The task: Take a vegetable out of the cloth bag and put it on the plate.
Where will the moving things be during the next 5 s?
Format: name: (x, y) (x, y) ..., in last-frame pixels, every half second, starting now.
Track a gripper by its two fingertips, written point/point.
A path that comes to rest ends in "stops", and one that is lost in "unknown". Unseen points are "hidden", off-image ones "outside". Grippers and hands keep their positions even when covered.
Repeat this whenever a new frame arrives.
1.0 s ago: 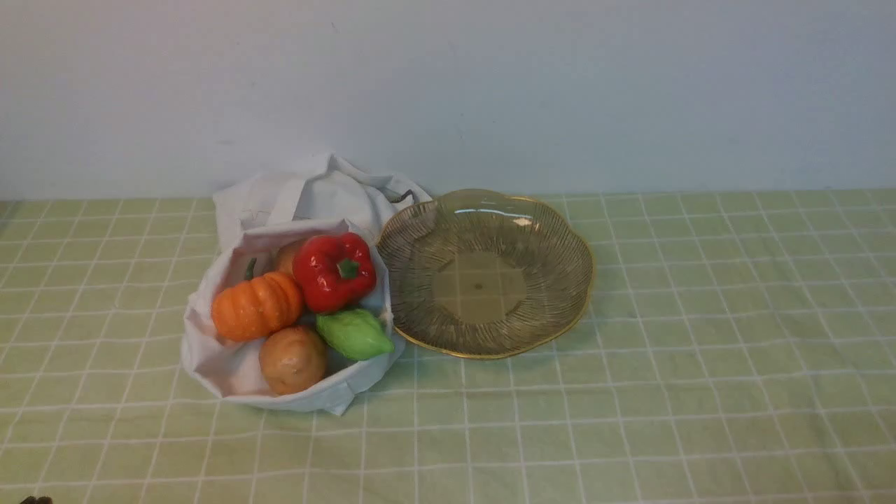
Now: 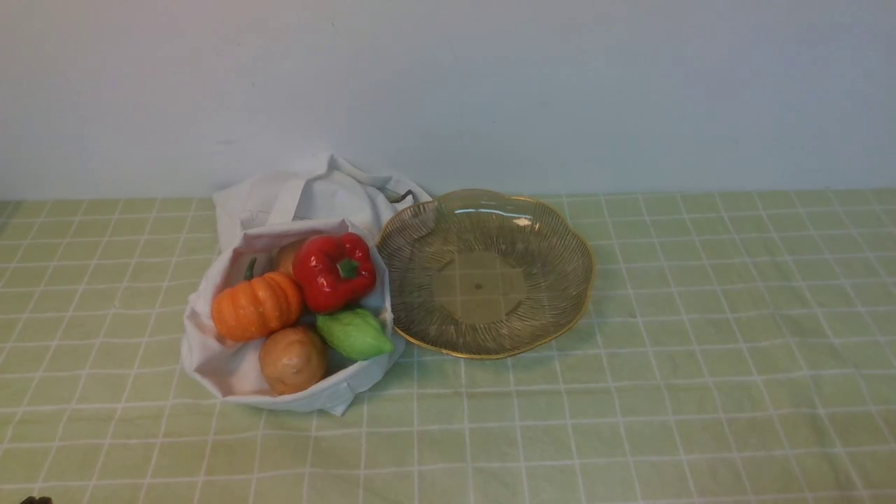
red bell pepper: (335, 272) (335, 272) (335, 272) (335, 272) (335, 272) (335, 272) (335, 272) (335, 272) (363, 250) (484, 229) (547, 249)
robot's left gripper: outside outside (129, 475)/(129, 475) (132, 453)/(132, 453) outside (332, 319)/(335, 319) (328, 244)/(378, 268) (319, 250)/(377, 288) (345, 246)/(391, 289) (497, 193)/(563, 223) (529, 236)/(588, 246)

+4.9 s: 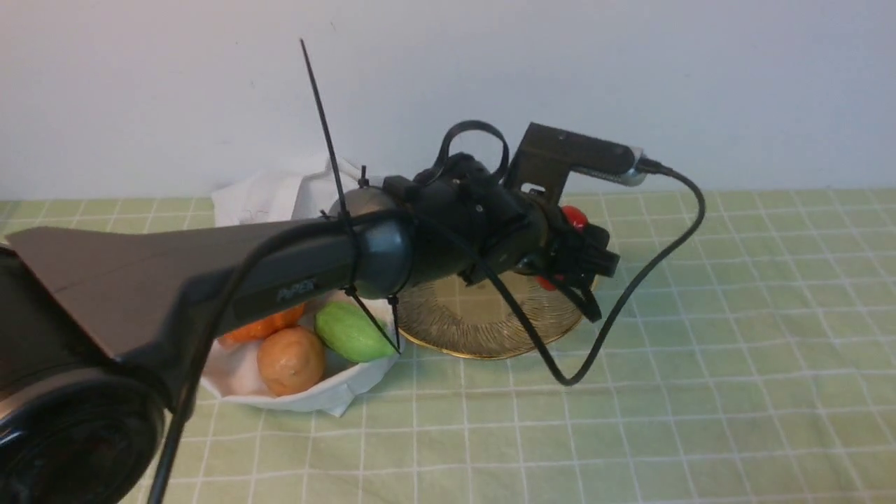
red bell pepper: (552, 248) (526, 256) (531, 273) stops
robot's left gripper: (540, 231)/(599, 248) (499, 236)/(564, 235) (444, 135)/(512, 130) (232, 110)/(232, 110) (162, 390)/(162, 390) (200, 424)/(200, 424) (198, 423)/(198, 423) (117, 451)/(117, 451) outside stops

